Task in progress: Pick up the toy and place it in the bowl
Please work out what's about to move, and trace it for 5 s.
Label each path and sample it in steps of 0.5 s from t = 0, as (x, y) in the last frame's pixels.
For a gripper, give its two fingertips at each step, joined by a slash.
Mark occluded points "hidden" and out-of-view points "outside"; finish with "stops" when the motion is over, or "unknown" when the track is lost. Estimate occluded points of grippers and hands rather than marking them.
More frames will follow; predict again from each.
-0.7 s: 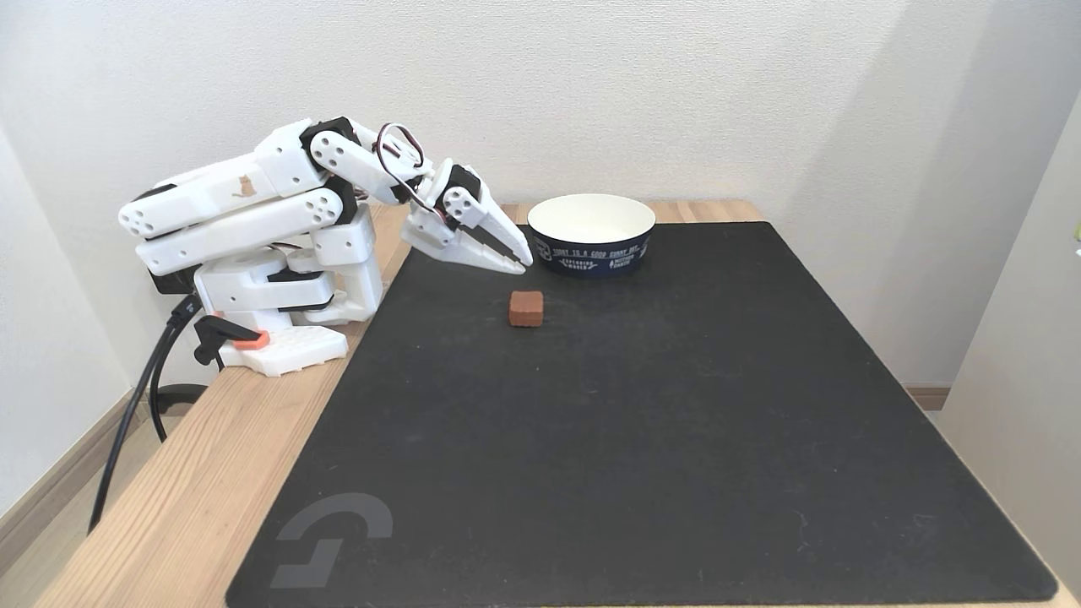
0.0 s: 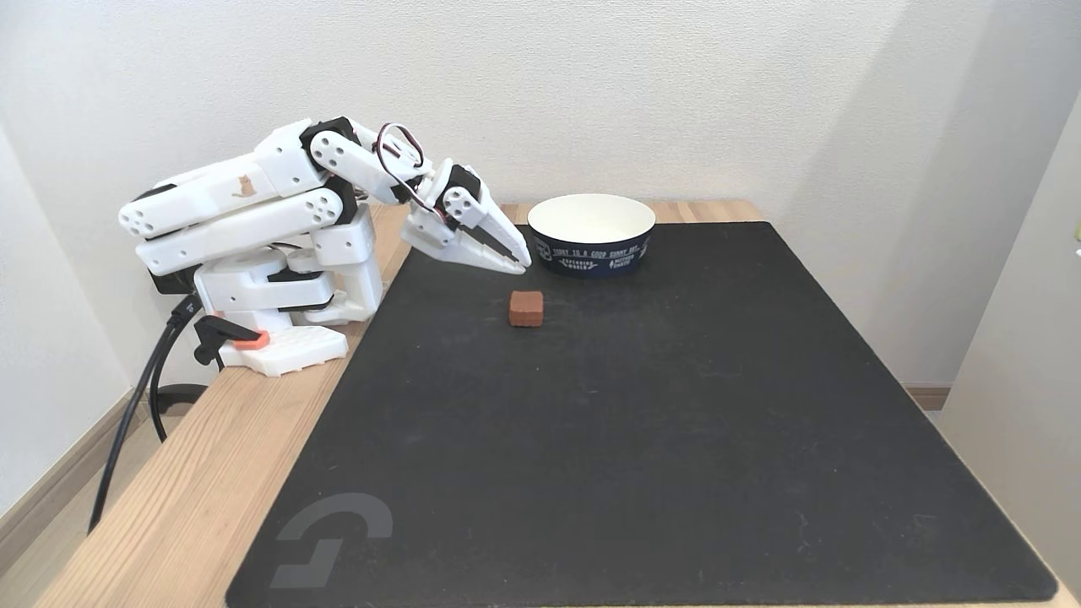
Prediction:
small brown cube: (525, 309) (525, 309) (525, 309) (525, 309) (525, 309) (525, 309) (524, 308) (530, 296) (565, 246) (610, 204) (631, 238)
white robot gripper: (524, 270)/(530, 263) (518, 273)/(545, 246) (513, 275)/(559, 228) (499, 281)/(569, 234) (488, 296)/(570, 281) (490, 308)/(574, 306) (498, 313)/(564, 315) (514, 300)/(553, 299) (550, 253)/(585, 241) (586, 209)/(620, 178) (567, 227)/(599, 184)

